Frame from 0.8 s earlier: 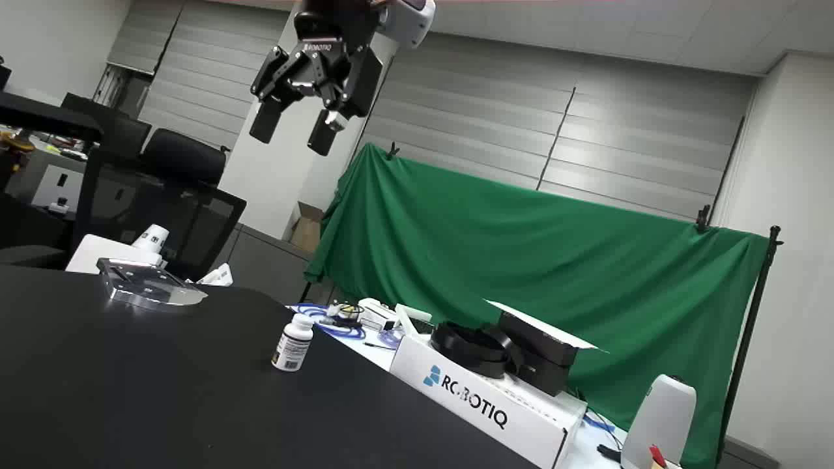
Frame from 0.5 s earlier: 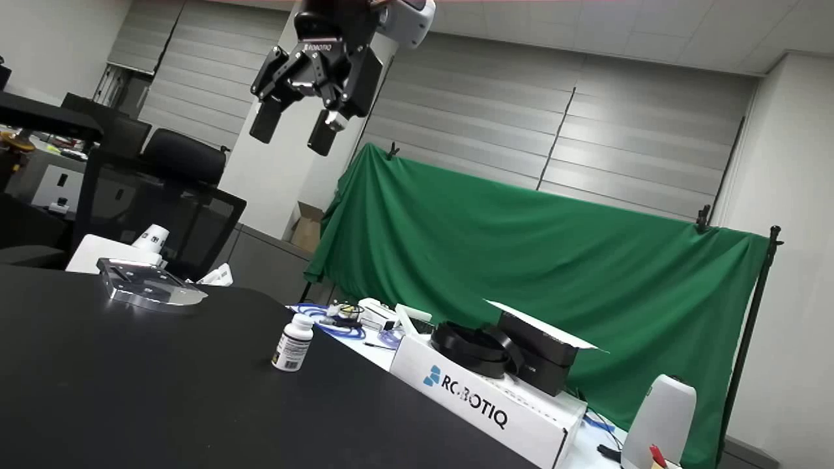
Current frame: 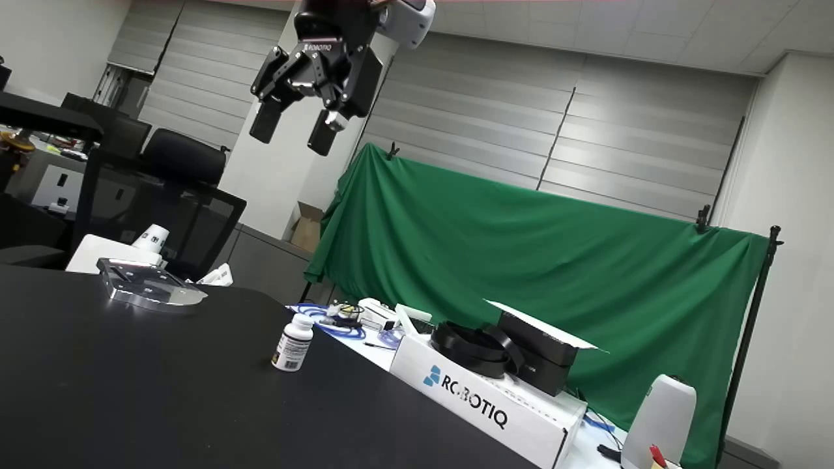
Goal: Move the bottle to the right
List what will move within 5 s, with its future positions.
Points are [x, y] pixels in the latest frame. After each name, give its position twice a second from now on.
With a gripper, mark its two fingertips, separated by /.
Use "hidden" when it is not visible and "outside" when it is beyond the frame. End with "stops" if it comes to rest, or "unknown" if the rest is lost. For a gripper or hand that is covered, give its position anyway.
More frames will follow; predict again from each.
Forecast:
gripper: [316, 151]/[263, 140] [316, 151]/[263, 140] [338, 160]/[285, 150] [405, 201]/[356, 192] [411, 212]/[371, 207] [394, 210]/[357, 205] [383, 220]/[348, 210] [352, 271]/[320, 256] [337, 305]/[305, 289] [326, 313]/[295, 296] [323, 322]/[292, 305]

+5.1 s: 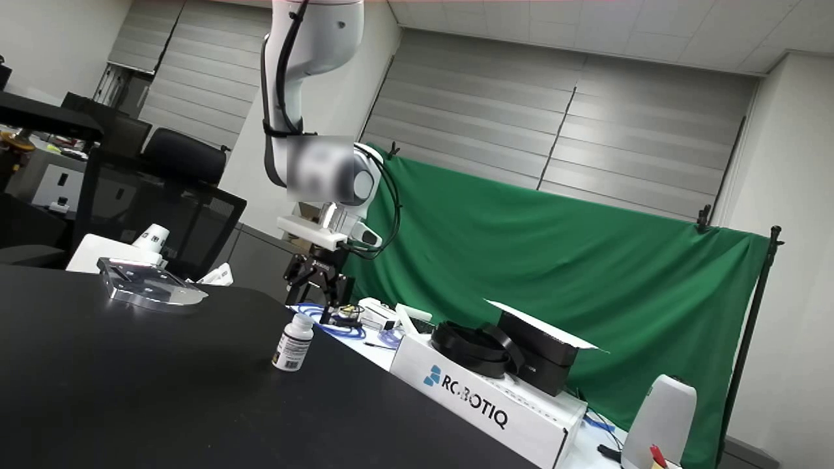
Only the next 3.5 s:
white pill bottle: [293, 343] [296, 343] [334, 341] [399, 347] [460, 387] hidden hidden hidden
gripper: [322, 324]/[291, 307] [307, 329]/[289, 319] [334, 325]/[318, 318] [412, 328]/[394, 323] [483, 359]/[458, 349] [513, 433]/[481, 415] outside/[451, 468] outside/[447, 462]

